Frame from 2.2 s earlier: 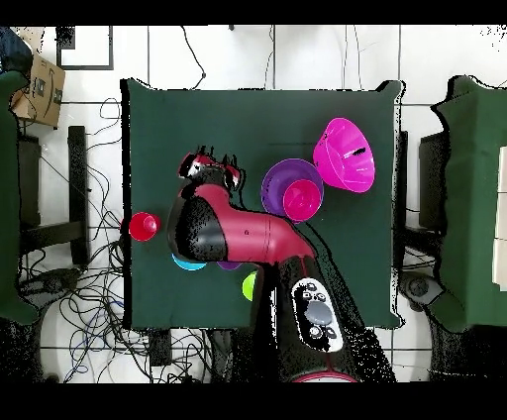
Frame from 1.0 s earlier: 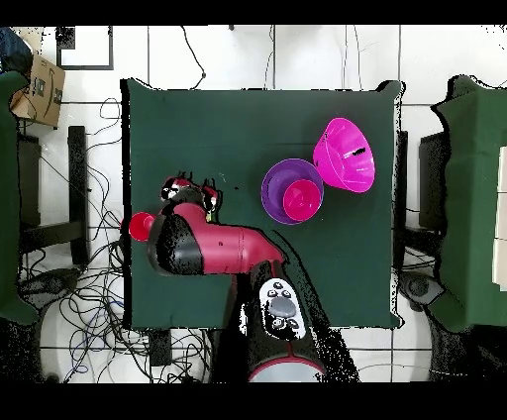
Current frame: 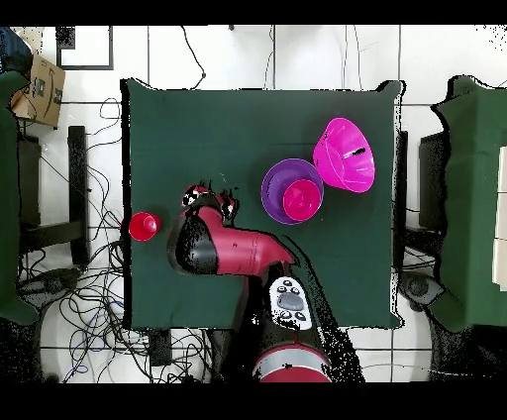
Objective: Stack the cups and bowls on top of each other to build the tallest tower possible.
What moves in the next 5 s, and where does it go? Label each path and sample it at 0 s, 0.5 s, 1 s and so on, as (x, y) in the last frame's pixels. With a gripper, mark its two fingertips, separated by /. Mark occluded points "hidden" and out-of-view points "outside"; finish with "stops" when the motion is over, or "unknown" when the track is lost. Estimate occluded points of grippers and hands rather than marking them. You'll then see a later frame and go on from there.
gripper: (208, 180)/(223, 187) (211, 182)/(226, 188) (212, 185)/(227, 191) (214, 183)/(229, 189) (214, 173)/(230, 179) (211, 164)/(226, 171) (202, 170)/(218, 178) (198, 180)/(214, 187) (195, 190)/(210, 197) (190, 203)/(204, 209) (190, 211)/(204, 218)

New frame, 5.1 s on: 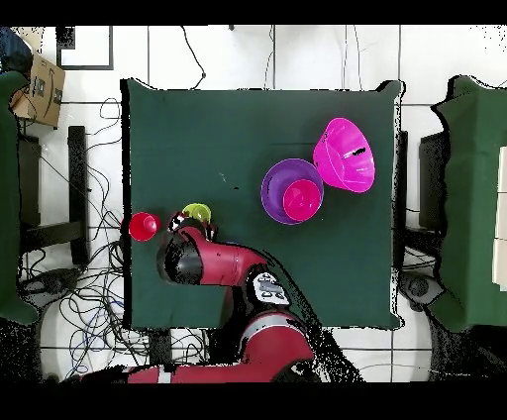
gripper: (190, 212)/(204, 218) (191, 211)/(204, 217) (191, 210)/(205, 216) (191, 209)/(204, 216) (188, 202)/(202, 209) (188, 197)/(202, 204) (194, 202)/(208, 210) (195, 207)/(210, 215) (196, 216)/(209, 224) (196, 220)/(209, 227) (197, 226)/(210, 233)

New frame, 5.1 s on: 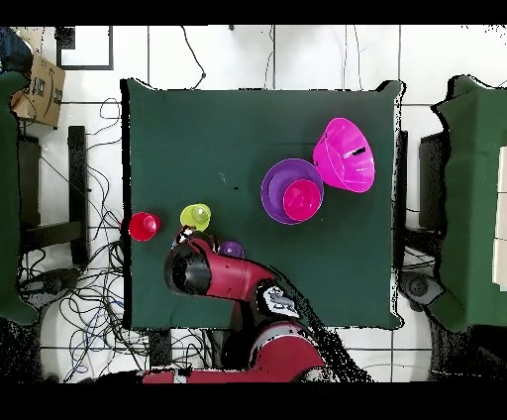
yellow cup: (196, 218) (196, 227) (192, 227) (192, 221) (203, 213) (235, 203) (298, 204) (309, 217) (286, 218) (276, 214) (276, 212)
gripper: (197, 227)/(210, 234) (199, 233)/(212, 241) (202, 235)/(204, 236) (203, 230)/(203, 230) (214, 224)/(214, 224) (250, 217)/(250, 217) (307, 220)/(307, 220) (319, 232)/(319, 232) (298, 231)/(298, 231) (287, 226)/(287, 226) (286, 225)/(286, 225)

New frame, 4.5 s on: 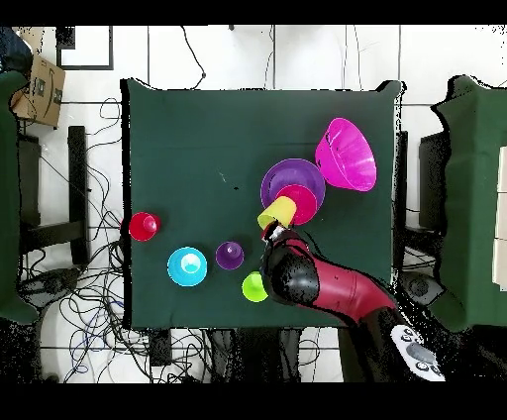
yellow cup: (276, 214) (276, 212) (300, 208) (307, 207) stops
gripper: (287, 226)/(287, 226) (286, 225)/(286, 225) (282, 222)/(294, 230) (285, 222)/(298, 231) (286, 219)/(299, 228) (273, 209)/(287, 218) (230, 206)/(245, 214) (224, 210)/(238, 218) (226, 221)/(240, 230) (223, 227)/(237, 235) (222, 229)/(235, 238)

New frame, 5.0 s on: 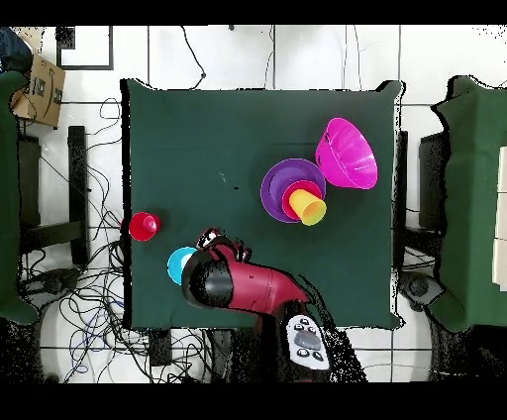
purple cup: hidden (230, 255) (231, 255) (231, 256) (232, 258) (236, 261) (239, 259) (258, 248) (283, 240) (309, 224) (335, 205)
gripper: (222, 229)/(235, 237) (222, 236)/(235, 245) (223, 238)/(235, 246) (221, 242)/(233, 251) (221, 248)/(229, 253) (226, 251)/(226, 251) (229, 250)/(229, 250) (248, 235)/(248, 235) (275, 232)/(275, 232) (299, 214)/(299, 214) (329, 191)/(329, 191)

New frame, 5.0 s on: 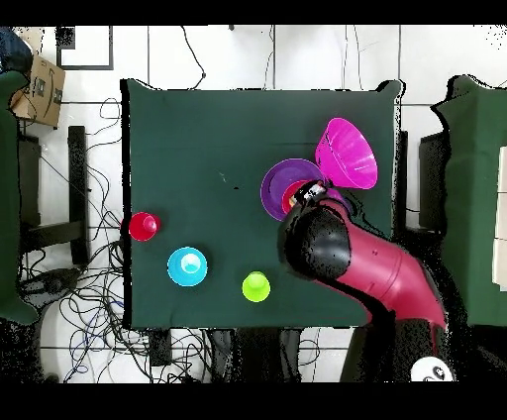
purple cup: (334, 205) (346, 200) (333, 212) (324, 221) (319, 225) (315, 228) (313, 230) (317, 227) (326, 219) (330, 208) (326, 210)
gripper: (330, 190)/(330, 190) (341, 184)/(341, 184) (329, 195)/(329, 195) (317, 210)/(317, 210) (312, 214)/(312, 214) (308, 217)/(308, 217) (306, 221)/(306, 221) (309, 217)/(309, 217) (319, 206)/(319, 206) (325, 196)/(325, 196) (318, 197)/(318, 197)

